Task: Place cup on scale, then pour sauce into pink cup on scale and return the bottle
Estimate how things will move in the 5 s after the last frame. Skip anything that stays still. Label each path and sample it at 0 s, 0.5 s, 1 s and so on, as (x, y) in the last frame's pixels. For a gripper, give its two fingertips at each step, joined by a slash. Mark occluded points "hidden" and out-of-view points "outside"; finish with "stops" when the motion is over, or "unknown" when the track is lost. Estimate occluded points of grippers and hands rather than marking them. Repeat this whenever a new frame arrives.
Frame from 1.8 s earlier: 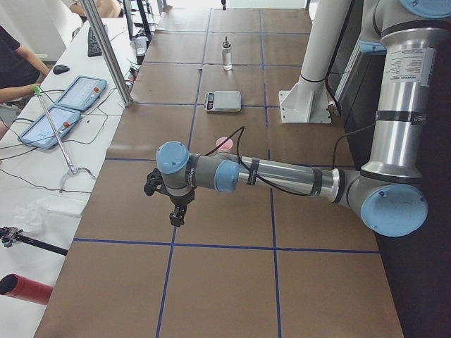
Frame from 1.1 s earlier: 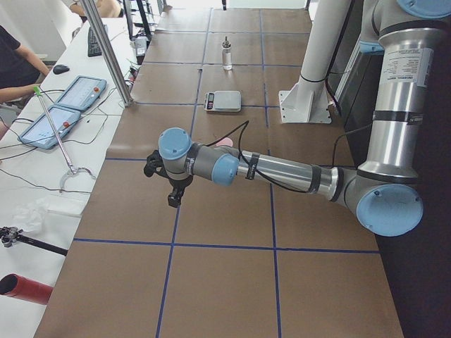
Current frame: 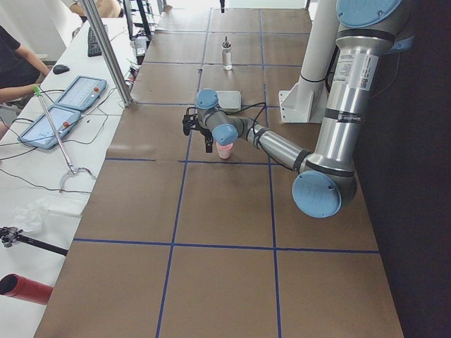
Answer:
pink cup: (224, 148) (224, 148) (224, 148) (223, 145) (221, 137) (218, 110) (219, 95) (223, 92) stops
robot's left gripper: (210, 151)/(210, 135) (217, 154)/(217, 138) (224, 158)/(224, 143) (227, 155)/(227, 147) (225, 146)/(225, 146) (217, 111)/(217, 111) (227, 92)/(227, 92) (230, 92)/(230, 91) (230, 92)/(230, 92) (228, 94)/(228, 93) (229, 93)/(229, 84)

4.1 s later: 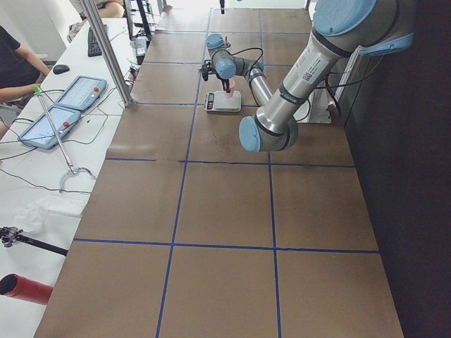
robot's left gripper: (229, 92)/(229, 92) (228, 93)/(228, 92) (229, 90)/(228, 80) (221, 83)/(221, 70) (216, 82)/(215, 69) (213, 81)/(212, 68) (205, 84)/(205, 71) (194, 100)/(196, 86) (185, 108)/(188, 93) stops
robot's right gripper: (226, 14)/(225, 12) (226, 14)/(225, 12) (225, 14)/(225, 13) (227, 13)/(226, 12) (230, 22)/(229, 21) (244, 31)/(242, 27) (246, 45)/(244, 39) (241, 51)/(241, 44) (238, 54)/(238, 47) (235, 59)/(236, 51) (233, 58)/(234, 51)

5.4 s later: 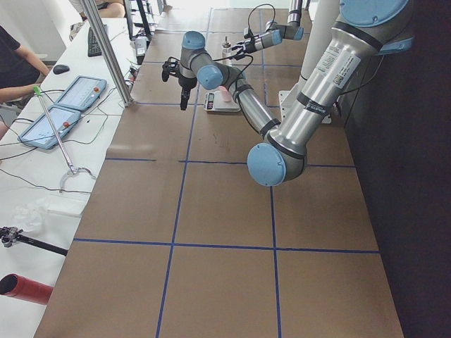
robot's right gripper: (231, 57)/(232, 49) (228, 56)/(230, 48) (228, 57)/(230, 48) (228, 58)/(230, 49) (227, 58)/(229, 49) (226, 58)/(228, 51) (224, 57)/(224, 51) (222, 55)/(222, 49) (222, 60)/(221, 51) (220, 62)/(219, 52) (221, 64)/(218, 53)

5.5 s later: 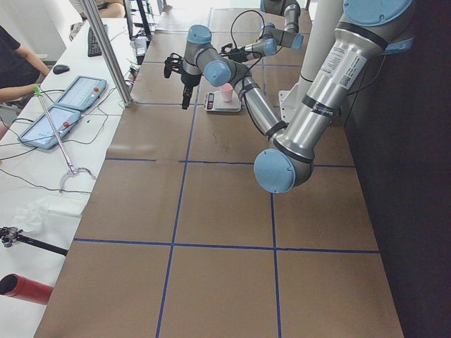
robot's right gripper: (221, 66)/(218, 55) (222, 64)/(218, 54) (224, 65)/(220, 55) (223, 64)/(219, 55) (223, 63)/(218, 55) (222, 62)/(218, 55) (222, 62)/(218, 53) (226, 69)/(223, 58) (226, 71)/(226, 62) (223, 59)/(224, 54) (221, 52)/(223, 48)

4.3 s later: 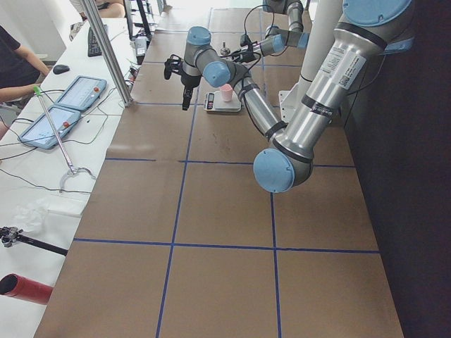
robot's right gripper: (225, 66)/(226, 60) (221, 54)/(223, 50) (221, 54)/(223, 50) (221, 54)/(223, 49) (222, 55)/(224, 50) (222, 56)/(224, 51) (222, 56)/(224, 51) (223, 57)/(225, 50) (228, 56)/(230, 49) (240, 54)/(240, 48) (244, 46)/(243, 40)

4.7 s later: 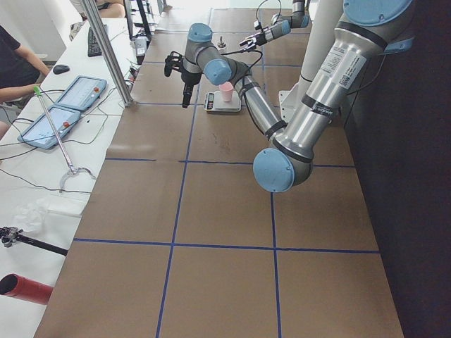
robot's left gripper: (185, 107)/(188, 92) (184, 114)/(189, 100) (180, 128)/(188, 114) (162, 151)/(175, 137) (151, 184)/(164, 166) (174, 217)/(188, 196) (182, 221)/(191, 198) (184, 225)/(192, 202) (185, 230)/(193, 207) (190, 235)/(197, 211) (192, 236)/(199, 212)
robot's right gripper: (242, 50)/(242, 44) (243, 46)/(243, 40) (235, 41)/(235, 34) (222, 29)/(222, 22) (218, 12)/(217, 4) (230, 2)/outside stops

